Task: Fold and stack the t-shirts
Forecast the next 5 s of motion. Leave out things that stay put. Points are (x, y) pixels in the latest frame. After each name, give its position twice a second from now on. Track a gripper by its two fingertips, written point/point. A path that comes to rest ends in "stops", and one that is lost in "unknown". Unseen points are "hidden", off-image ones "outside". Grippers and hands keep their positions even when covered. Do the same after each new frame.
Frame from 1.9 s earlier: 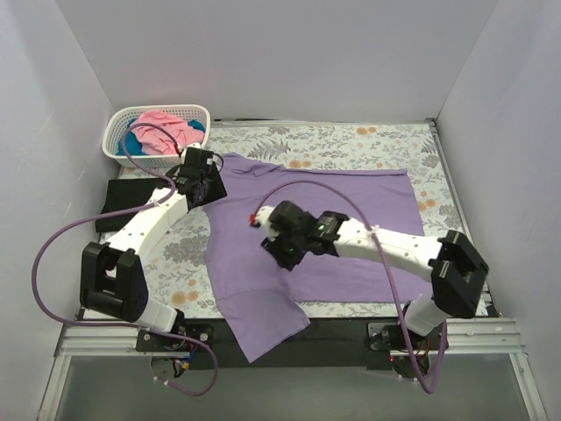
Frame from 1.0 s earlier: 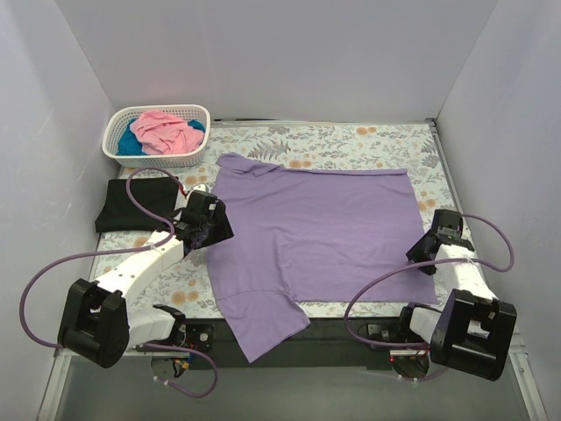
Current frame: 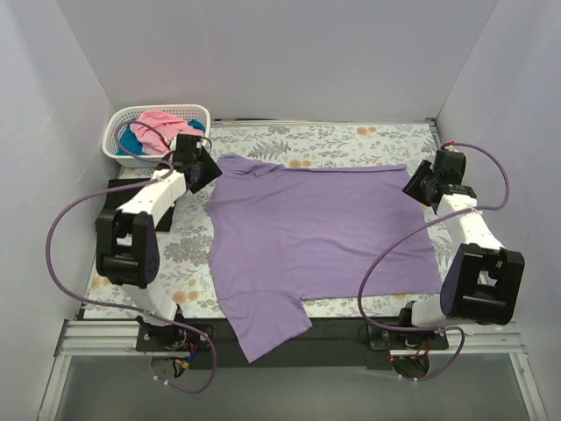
robot's left gripper: (206, 185)/(219, 176) (214, 167)/(224, 162) (213, 166)/(223, 162) (220, 162)/(222, 161) (222, 160)/(224, 159) (223, 159)/(225, 158) (224, 159)/(225, 158) (224, 159)/(225, 158) (223, 143)/(224, 142) (221, 143)/(223, 142) (214, 141)/(215, 141)
robot's right gripper: (405, 189)/(414, 194) (394, 180)/(403, 184) (392, 179)/(400, 183) (392, 180)/(400, 184) (400, 165)/(409, 169) (401, 168)/(409, 174) (397, 163)/(404, 168) (397, 161)/(402, 166) (399, 158)/(399, 158) (406, 151)/(406, 151) (409, 168)/(409, 168)

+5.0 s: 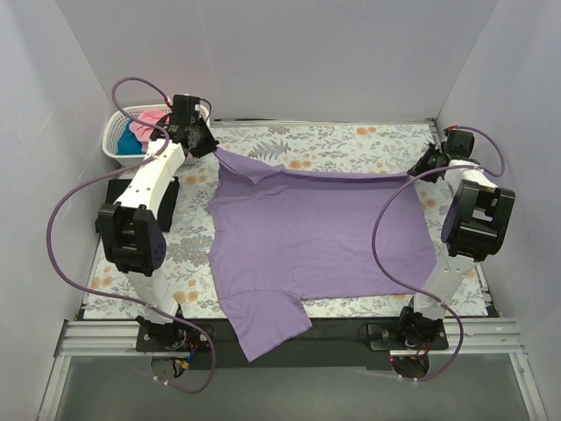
purple t-shirt: (310, 243) (310, 249) (310, 252) stops
robot's left gripper: (213, 150)/(215, 149) (212, 174)/(213, 173) (215, 188)/(217, 187) (221, 193)/(223, 192) (223, 213)/(224, 212) (222, 225)/(223, 224) (231, 240)/(232, 239) (238, 243)/(240, 242) (233, 208)/(235, 207) (227, 208)/(228, 207) (228, 209)/(229, 209)
robot's right gripper: (410, 172)/(410, 172) (413, 182)/(413, 182) (412, 199)/(412, 199) (412, 200)/(412, 200) (413, 200)/(413, 200) (409, 204)/(415, 208) (347, 184)/(354, 184) (297, 228)/(301, 225) (272, 241)/(275, 237) (260, 237)/(264, 232) (259, 239)/(261, 236)

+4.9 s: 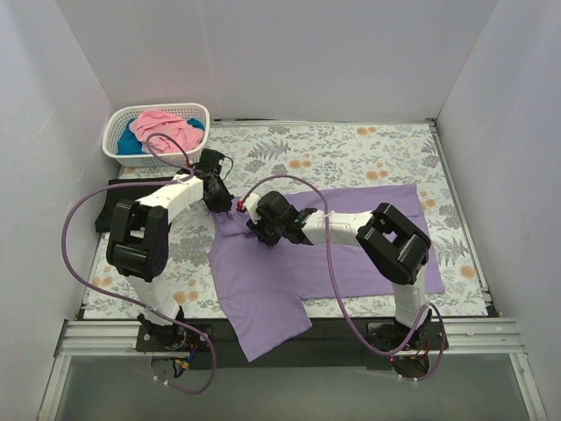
robot's left gripper: (228, 209)/(229, 209) (228, 209)/(229, 209) (228, 210)/(229, 209) (228, 210)/(230, 209) (228, 211)/(229, 210) (225, 211)/(226, 210) (228, 243)/(230, 242) (235, 258)/(236, 257) (236, 267)/(239, 265) (222, 240)/(233, 232) (211, 214)/(219, 210)
robot's right gripper: (259, 239)/(261, 236) (261, 236)/(261, 236) (259, 236)/(260, 234) (257, 235)/(259, 232) (259, 231)/(259, 231) (262, 228)/(262, 228) (277, 243)/(277, 243) (284, 245)/(284, 245) (285, 248)/(285, 245) (308, 222)/(313, 216) (378, 197)/(386, 197)

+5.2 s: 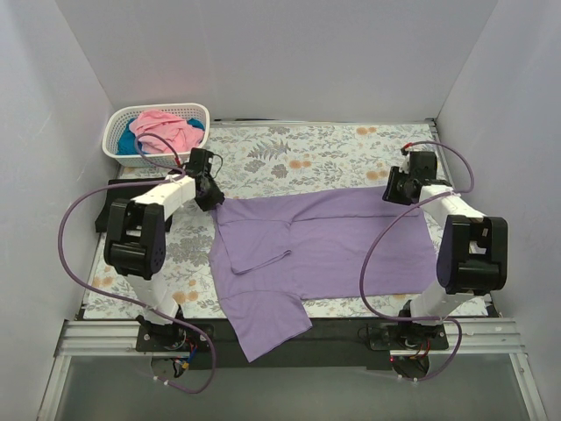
robot's left gripper: (214, 207)/(220, 203) (218, 207)/(221, 205) (218, 208)/(221, 206) (219, 209)/(223, 207) (219, 209)/(223, 207) (219, 209)/(222, 207) (219, 210)/(222, 208) (219, 210)/(222, 208) (215, 211)/(222, 207) (213, 192)/(221, 188) (222, 203)/(225, 201)
robot's right gripper: (384, 197)/(391, 198) (400, 204)/(406, 207) (414, 213)/(419, 218) (415, 210)/(419, 213) (416, 212)/(420, 216) (417, 214)/(417, 214) (422, 212)/(422, 212) (426, 213)/(426, 213) (426, 213)/(429, 215) (420, 193)/(423, 194) (407, 192)/(409, 193)

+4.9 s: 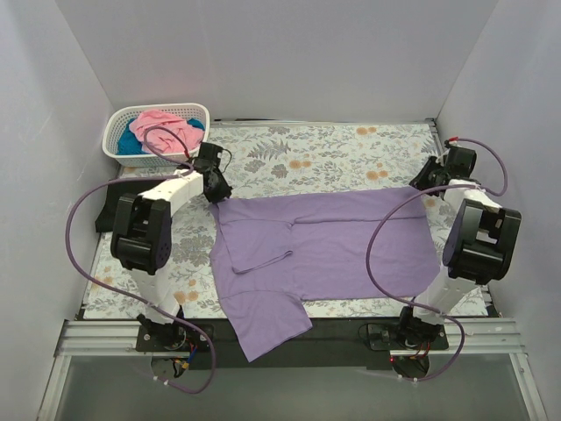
purple t-shirt: (315, 255) (312, 237) (310, 227) stops
robot's left gripper: (223, 199)/(227, 197) (219, 195)/(222, 193) (218, 174)/(226, 169) (208, 171)/(225, 161) (205, 260)/(218, 252) (210, 260)/(220, 254) (211, 261)/(217, 258) (216, 258)/(217, 257) stops
robot's right gripper: (412, 183)/(414, 184) (406, 186)/(408, 187) (407, 170)/(409, 171) (400, 172)/(405, 173) (390, 239)/(401, 242) (390, 242)/(401, 245) (391, 243)/(404, 246) (404, 252)/(423, 261) (415, 260)/(425, 267) (418, 265)/(422, 268) (420, 264)/(420, 264)

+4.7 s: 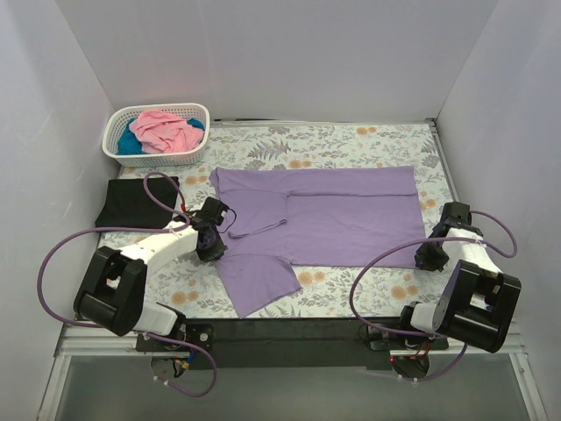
purple t-shirt: (309, 226) (309, 225) (308, 223) (307, 216) (308, 209) (309, 203) (309, 203) stops
robot's left gripper: (216, 258)/(218, 257) (215, 258)/(217, 257) (216, 252)/(218, 251) (218, 227)/(219, 227) (213, 220)/(214, 219) (212, 210)/(214, 209) (213, 210)/(215, 209) (211, 212)/(213, 212) (206, 213)/(213, 209) (207, 213)/(227, 205) (223, 257)/(233, 254)
robot's right gripper: (419, 265)/(421, 267) (420, 264)/(420, 264) (428, 240)/(428, 240) (427, 219)/(427, 219) (422, 206)/(422, 206) (423, 201)/(423, 201) (420, 206)/(420, 206) (418, 204)/(418, 204) (411, 201)/(420, 205) (373, 203)/(391, 207) (356, 240)/(375, 241)

